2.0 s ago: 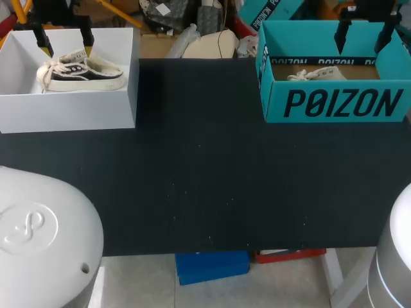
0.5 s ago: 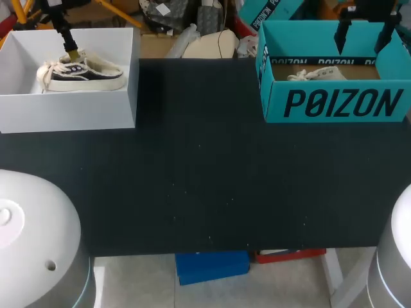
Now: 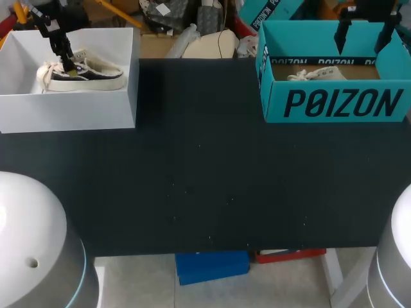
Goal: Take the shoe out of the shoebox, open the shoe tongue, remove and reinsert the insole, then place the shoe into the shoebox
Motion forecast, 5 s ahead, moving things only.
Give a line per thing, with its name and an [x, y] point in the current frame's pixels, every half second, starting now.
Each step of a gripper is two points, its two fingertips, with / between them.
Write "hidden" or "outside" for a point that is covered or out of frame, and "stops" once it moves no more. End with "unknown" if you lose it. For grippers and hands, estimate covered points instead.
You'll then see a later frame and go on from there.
black and white canvas sneaker: [81, 73] [81, 73] [81, 73] [81, 73] [81, 73] [81, 73] [80, 72] [82, 66] [99, 50] [116, 34] [138, 61]
robot's left gripper: [71, 59]/[75, 76] [71, 58]/[74, 73] [79, 57]/[79, 69] [82, 69]/[82, 75] [80, 80]/[80, 86] [83, 80]/[83, 86] [85, 82]/[85, 82] [81, 69]/[81, 70] [84, 45]/[84, 45] [109, 23]/[109, 23] [144, 66]/[145, 67]

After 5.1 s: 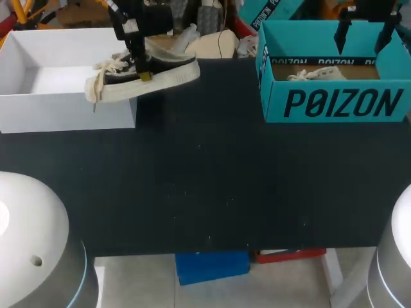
black and white canvas sneaker: [143, 72] [161, 112] [178, 130] [187, 139] [191, 146] [194, 151] stops
robot's left gripper: [148, 78]/[148, 79] [166, 115]/[166, 116] [182, 136]/[182, 137] [192, 146]/[192, 147] [199, 154]/[199, 155] [201, 157]/[201, 166] [191, 126]/[182, 142] [165, 118]/[146, 130] [161, 108]/[144, 122] [147, 109]/[135, 131] [144, 109]/[135, 136]

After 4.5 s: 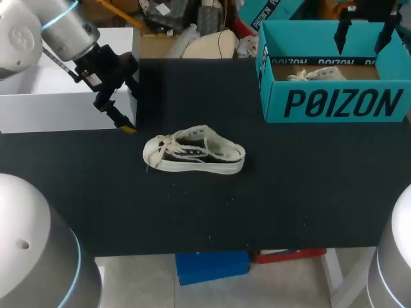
robot's left gripper: [147, 109]/[135, 131] [144, 109]/[135, 136] [138, 112]/[128, 138] [134, 111]/[126, 138] stops
robot's right gripper: [341, 53]/[373, 52] [341, 53]/[373, 52] [341, 53]/[373, 52] [341, 53]/[373, 52] [298, 62]/[328, 56] [279, 87]/[300, 68] [251, 117]/[256, 93] [253, 131]/[249, 105] [250, 129]/[251, 103] [248, 137]/[251, 109] [249, 144]/[253, 117]

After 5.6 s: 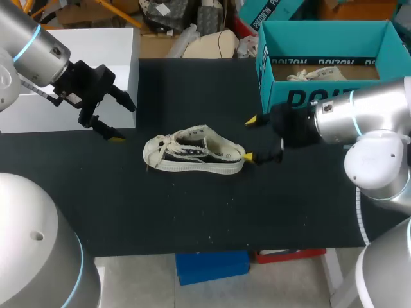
robot's left gripper: [134, 111]/[126, 138] [134, 111]/[126, 138] [134, 111]/[126, 138] [134, 111]/[126, 138] [134, 111]/[126, 138] [134, 111]/[126, 138] [134, 111]/[126, 138] [166, 113]/[159, 139] [176, 110]/[168, 136] [169, 115]/[172, 138] [162, 116]/[178, 133]
robot's right gripper: [242, 156]/[245, 129] [236, 160]/[239, 134] [229, 164]/[233, 139] [227, 170]/[230, 145] [225, 171]/[229, 147] stops

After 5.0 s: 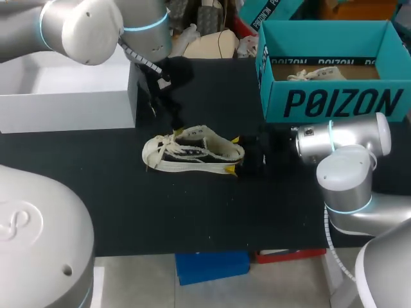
robot's left gripper: [162, 116]/[178, 133] [159, 122]/[188, 132] [165, 123]/[198, 127] [172, 129]/[204, 137] [185, 137]/[215, 148] [184, 135]/[210, 151] [177, 137]/[201, 153] [182, 139]/[194, 147] [190, 141]/[191, 142] [181, 136]/[182, 137] [162, 145]/[164, 147]

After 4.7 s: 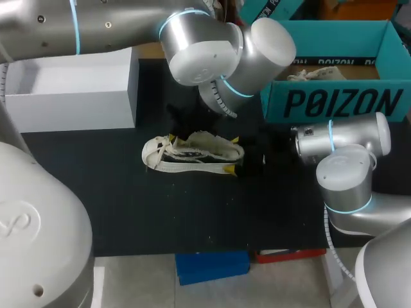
robot's left gripper: [172, 138]/[172, 139] [153, 145]/[165, 149] [142, 127]/[172, 138] [162, 122]/[188, 142] [176, 119]/[186, 137] [180, 131]/[180, 131] [167, 134]/[167, 135] [161, 139]/[161, 139] [149, 133]/[164, 141] [132, 132]/[161, 144] [136, 128]/[166, 141]

